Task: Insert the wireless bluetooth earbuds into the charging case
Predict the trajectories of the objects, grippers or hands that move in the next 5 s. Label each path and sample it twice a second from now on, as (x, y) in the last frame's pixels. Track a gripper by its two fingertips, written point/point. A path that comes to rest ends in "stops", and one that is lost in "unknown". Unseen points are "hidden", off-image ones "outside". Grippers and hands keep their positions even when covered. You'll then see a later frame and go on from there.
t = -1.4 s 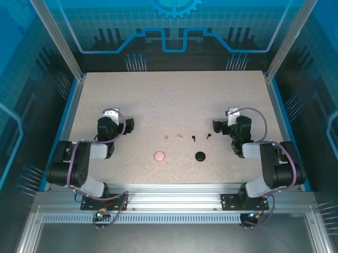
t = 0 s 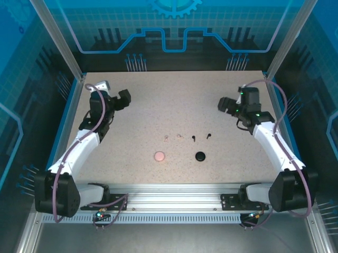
black round charging case: (200, 156) (200, 156) (200, 156) (200, 156) (201, 157) (199, 146) (187, 112) (184, 112) stops
robot's left gripper: (107, 98)/(125, 92) (144, 124)/(160, 118) (146, 125)/(161, 118) (146, 125)/(161, 118) (148, 125)/(163, 119) (155, 128)/(168, 123) (170, 129)/(179, 127) (181, 118)/(186, 116) (183, 114)/(187, 113) stops
robot's right gripper: (223, 103)/(238, 108) (199, 144)/(215, 147) (194, 158)/(209, 159) (195, 157)/(208, 158) (197, 156)/(206, 157) (194, 143)/(202, 146) (184, 109)/(189, 115) (182, 109)/(186, 116) stops

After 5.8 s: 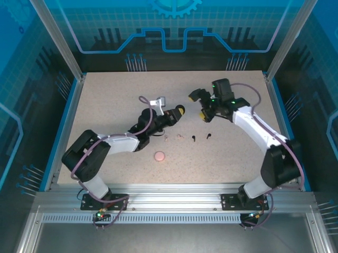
robot's right gripper: (190, 99)/(199, 113) (193, 112)/(202, 113) (185, 111)/(194, 109) (191, 108)/(200, 110) (193, 107)/(202, 108) (184, 110)/(192, 110) (184, 107)/(191, 108) (184, 106)/(191, 108) (186, 111)/(192, 111) (186, 113)/(191, 113) (185, 111)/(188, 111)

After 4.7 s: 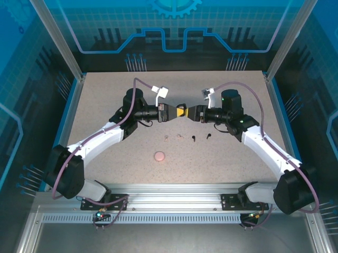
black round charging case: (181, 110) (182, 108) (183, 105) (183, 106) (181, 112) (181, 112) (181, 112) (172, 112) (164, 103) (162, 97) (162, 95)
robot's left gripper: (181, 111)/(182, 112) (182, 111)/(183, 112) (177, 106)/(184, 109) (172, 99)/(177, 103) (177, 110)/(179, 111) (180, 114)/(181, 115) (180, 115)/(181, 115) (174, 116)/(175, 116) (164, 108)/(166, 110) (162, 97)/(165, 100) (163, 98)/(166, 100)
robot's right gripper: (186, 112)/(190, 112) (185, 111)/(186, 111) (188, 106)/(188, 106) (189, 105)/(189, 105) (185, 111)/(185, 111) (185, 110)/(185, 110) (185, 110)/(185, 110) (192, 104)/(201, 100) (190, 131)/(200, 130) (190, 136)/(198, 135) (190, 138)/(196, 137)

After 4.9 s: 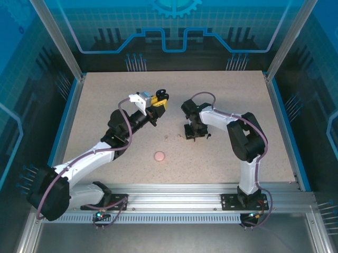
black round charging case: (162, 95) (162, 95) (164, 97) (171, 99) (181, 101) (184, 100) (185, 100) (184, 101) (184, 101) (183, 102) (181, 103)
black earbud: (194, 139) (194, 139) hidden hidden hidden hidden hidden hidden hidden (181, 105) (180, 106)
robot's left gripper: (163, 98)/(166, 100) (163, 98)/(166, 100) (163, 98)/(166, 101) (170, 103)/(173, 106) (183, 103)/(186, 107) (184, 102)/(187, 106) (185, 103)/(188, 106) (185, 104)/(187, 107) (185, 103)/(187, 107) (183, 106)/(186, 109) (181, 106)/(184, 109)
robot's right gripper: (190, 138)/(197, 136) (191, 138)/(196, 137) (193, 134)/(196, 134) (198, 100)/(202, 99) (189, 92)/(192, 90) (185, 97)/(188, 96) (184, 98)/(187, 96) (183, 101)/(185, 99) (176, 106)/(186, 99) (208, 93)/(221, 96) (209, 127)/(218, 131)

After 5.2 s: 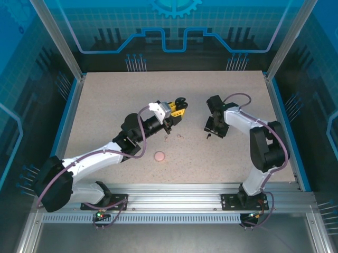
robot's right gripper: (209, 131)/(217, 135) (209, 134)/(215, 138) (209, 135)/(215, 138) (210, 135)/(215, 138) (210, 135)/(214, 138) (210, 136)/(212, 137) (207, 119)/(208, 120) (199, 90)/(200, 90) (191, 97)/(192, 96) (190, 99)/(191, 99) (188, 99)/(189, 99)

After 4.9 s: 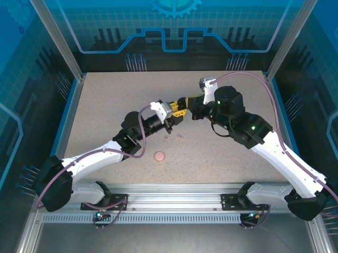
black round charging case: (183, 104) (184, 104) (184, 104) (186, 106) (187, 108) (191, 108) (209, 112) (210, 116) (211, 120) (212, 123) hidden
robot's left gripper: (183, 106)/(186, 109) (184, 106)/(186, 110) (184, 106)/(187, 110) (185, 106)/(187, 110) (187, 109)/(189, 112) (190, 108)/(192, 111) (208, 114)/(211, 115) (214, 120)/(217, 119) (205, 125)/(212, 125) (185, 104)/(202, 107) (152, 109)/(171, 112)
robot's right gripper: (189, 98)/(190, 98) (187, 101)/(188, 101) (184, 98)/(194, 96) (189, 79)/(201, 78) (187, 96)/(196, 95) (206, 100)/(218, 102) (224, 116)/(235, 121) (223, 116)/(234, 121) (223, 116)/(234, 121) (221, 116)/(234, 123) (200, 131)/(219, 133)

